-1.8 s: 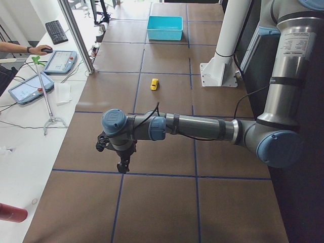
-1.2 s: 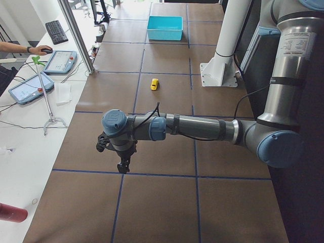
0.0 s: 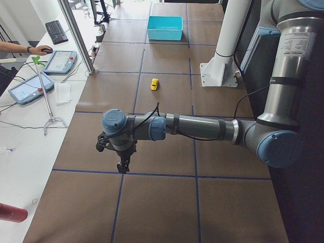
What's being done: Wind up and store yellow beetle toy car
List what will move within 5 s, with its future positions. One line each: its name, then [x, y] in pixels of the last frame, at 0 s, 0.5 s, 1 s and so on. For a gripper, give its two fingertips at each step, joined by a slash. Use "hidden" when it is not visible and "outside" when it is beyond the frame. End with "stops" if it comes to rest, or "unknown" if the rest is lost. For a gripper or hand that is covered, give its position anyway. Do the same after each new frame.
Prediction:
robot's left gripper: [128, 170]/[134, 153] [128, 170]/[134, 153] [128, 170]/[134, 153] [128, 170]/[134, 153] [128, 170]/[134, 153] [128, 170]/[134, 153] [128, 170]/[134, 152] [127, 170]/[134, 152] [127, 169]/[133, 151] [124, 164]/[132, 147] [115, 146]/[126, 132]

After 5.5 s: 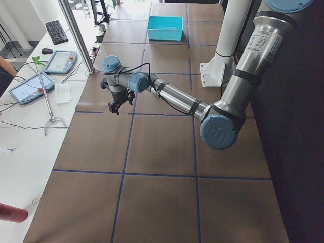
robot's left gripper: [118, 114]/[130, 105] [128, 91]/[140, 86] [137, 78]/[149, 74] [142, 73]/[154, 70] [143, 72]/[155, 71] [145, 77]/[157, 76] [149, 80]/[160, 80] [149, 82]/[161, 82] stops

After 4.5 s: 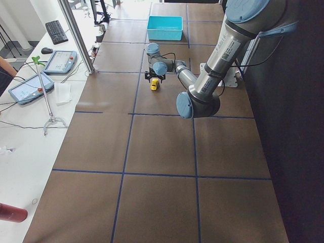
yellow beetle toy car: [154, 84] [154, 84] [155, 83] [157, 78] [159, 73] hidden hidden hidden hidden hidden hidden
robot's left gripper: [150, 82]/[161, 82] [150, 82]/[159, 83] [152, 82]/[157, 82] [152, 76]/[157, 76] [157, 70]/[163, 71] [159, 69]/[165, 69] [159, 70]/[164, 70] [159, 71]/[164, 72] [159, 74]/[164, 74] [158, 76]/[163, 77] [158, 79]/[164, 80]

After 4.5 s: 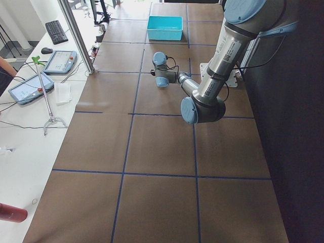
yellow beetle toy car: hidden hidden hidden hidden hidden hidden [166, 52] [166, 44] stops
robot's left gripper: [158, 76]/[163, 77] [158, 79]/[164, 80] [158, 81]/[164, 82] [159, 83]/[164, 84] [157, 83]/[166, 84] [156, 82]/[167, 83] [153, 83]/[165, 84] [150, 93]/[163, 91] [135, 116]/[149, 110] [137, 139]/[147, 126] [145, 162]/[151, 144]
robot's right gripper: [174, 0]/outside [174, 1]/outside [174, 1]/outside [174, 1]/outside [174, 1]/outside [174, 1]/outside [174, 1]/outside [170, 3]/outside [166, 10]/[162, 5] [167, 11]/[161, 7] [165, 14]/[158, 12]

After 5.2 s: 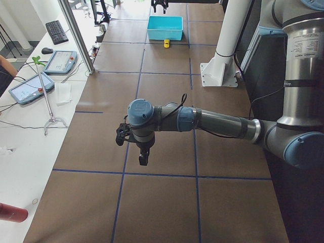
robot's left gripper: [146, 162]/[149, 144] [147, 165]/[148, 146] [147, 166]/[149, 147] [145, 168]/[147, 149] [144, 171]/[146, 152] stops
robot's right gripper: [164, 16]/[156, 15] [165, 15]/[155, 14] [171, 24]/[161, 24] [174, 36]/[165, 35] [173, 39]/[164, 39] [174, 40]/[164, 40] [174, 42]/[164, 42] [173, 44]/[164, 44] [173, 45]/[164, 45] [171, 46]/[166, 46] [170, 43]/[165, 43]

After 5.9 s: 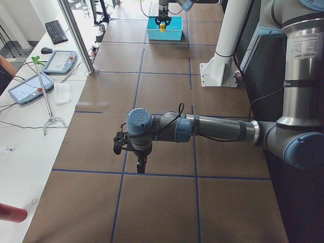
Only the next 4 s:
robot's left gripper: [143, 170]/[146, 151] [143, 170]/[146, 151] [143, 170]/[146, 152] [144, 171]/[146, 152] [144, 172]/[146, 153] [144, 172]/[146, 153] [143, 170]/[146, 151] [137, 173]/[140, 154] [134, 179]/[137, 160]
robot's right gripper: [166, 30]/[161, 31] [167, 25]/[162, 26] [166, 24]/[161, 25] [166, 27]/[161, 27] [166, 29]/[161, 29] [167, 29]/[161, 30] [168, 28]/[159, 28] [163, 16]/[155, 15] outside

